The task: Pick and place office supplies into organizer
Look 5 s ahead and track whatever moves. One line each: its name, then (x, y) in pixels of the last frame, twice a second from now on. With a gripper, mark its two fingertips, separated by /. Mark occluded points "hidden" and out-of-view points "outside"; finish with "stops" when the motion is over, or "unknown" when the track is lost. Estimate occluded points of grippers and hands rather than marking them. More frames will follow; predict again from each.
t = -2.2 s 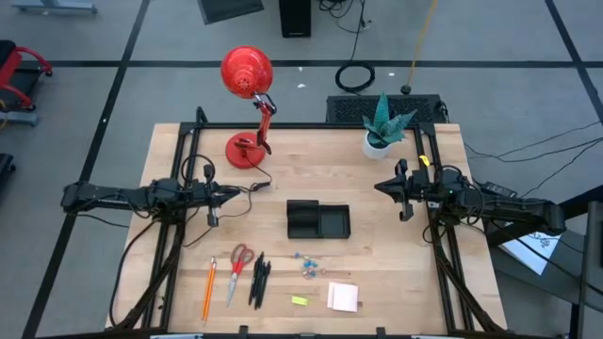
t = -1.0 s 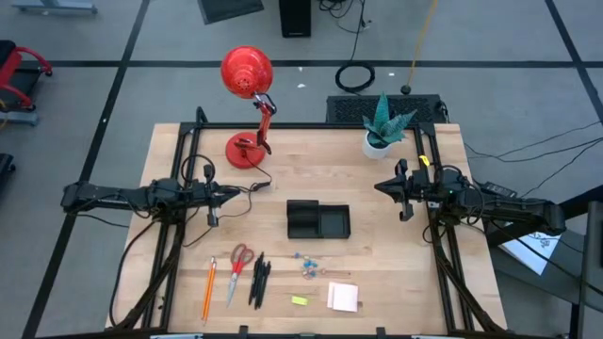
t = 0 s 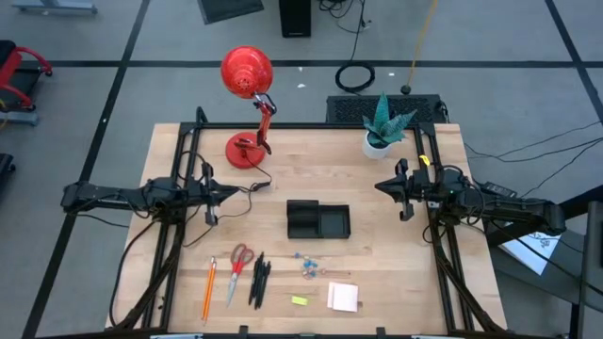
robot's left gripper: (239, 188)/(239, 189) (239, 188)/(239, 190) (240, 196)/(240, 197) (237, 198)/(237, 199) (251, 204)/(251, 206) (260, 211)/(260, 213) (282, 257)/(282, 258) (297, 277)/(297, 279) (305, 295)/(302, 311) (298, 288)/(294, 306) (303, 290)/(299, 309)
robot's right gripper: (376, 185)/(376, 184) (376, 185)/(376, 184) (375, 185)/(375, 185) (375, 185)/(375, 185) (375, 192)/(375, 191) (369, 200)/(369, 196) (369, 195)/(369, 190) (369, 190)/(370, 184) stops

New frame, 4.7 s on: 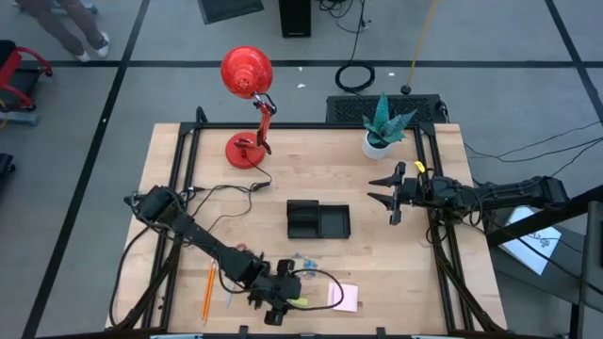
small yellow sticky note pad: (300, 300) (300, 300) (300, 300) (300, 300) (299, 300) (299, 296) (303, 271) (306, 247) (309, 228) hidden hidden
robot's left gripper: (300, 292)/(297, 309) (305, 292)/(300, 311) (302, 291)/(297, 310) (301, 292)/(297, 307) (300, 297)/(299, 304) (301, 297)/(299, 303) (302, 283)/(301, 289) (306, 254)/(305, 259) (312, 225)/(312, 230) (309, 228)/(309, 233) (308, 226)/(308, 236)

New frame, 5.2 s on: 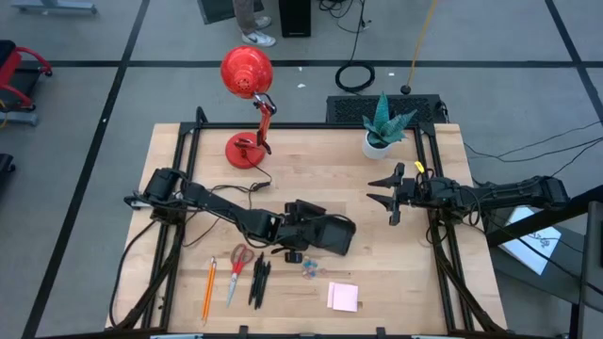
black desk organizer: (321, 228) (321, 228) (321, 228) (321, 228) (321, 228) (321, 228) (321, 228) (318, 220) stops
robot's left gripper: (308, 223)/(308, 236) (317, 220)/(317, 234) (314, 244)/(313, 248) (300, 245)/(300, 246) (301, 242)/(301, 243) (303, 234)/(303, 235) (303, 233)/(303, 235) (303, 234)/(303, 234) (303, 233)/(303, 235) (304, 232)/(304, 234) (288, 238)/(288, 240)
robot's right gripper: (368, 192)/(369, 182) (367, 192)/(369, 182) (368, 211)/(367, 207) (364, 237)/(364, 237) (348, 257)/(348, 257) (343, 267)/(343, 267) (345, 261)/(345, 261) (345, 244)/(345, 244) (344, 235)/(344, 235) (339, 255)/(339, 255) (336, 240)/(336, 240)

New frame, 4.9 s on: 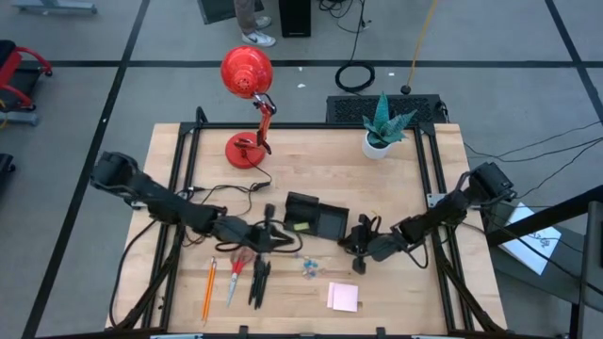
pink sticky note pad: (346, 298) (346, 298) (346, 298) (346, 298) (346, 298) (345, 298) (345, 298) (345, 298) (349, 298) (342, 277) (336, 256)
robot's left gripper: (295, 239)/(294, 241) (270, 232)/(270, 234) (261, 217)/(261, 219) (264, 211)/(264, 213) (265, 216)/(265, 218) stops
robot's right gripper: (337, 243)/(337, 243) (332, 245)/(332, 245) (343, 270)/(342, 262) (353, 314)/(348, 292) (348, 312)/(346, 288) (348, 309)/(347, 286) (349, 305)/(349, 284) (350, 292)/(350, 286) (350, 288)/(350, 288) (345, 279)/(345, 279) (340, 255)/(340, 255)

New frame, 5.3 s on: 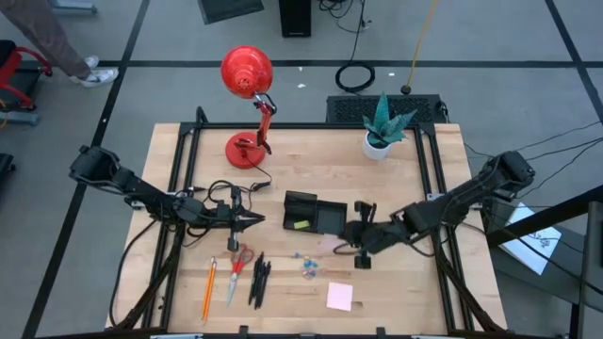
pink sticky note pad: (333, 243) (333, 230) (334, 216) (333, 217) (332, 221) stops
robot's right gripper: (338, 234)/(338, 234) (336, 211)/(336, 211) (338, 208)/(338, 208) (336, 213)/(336, 213) (333, 215)/(333, 215) (332, 213)/(333, 206) (335, 215)/(335, 203) (360, 266)/(352, 250) (361, 283)/(354, 267) (360, 276)/(356, 264) (350, 296)/(344, 276)

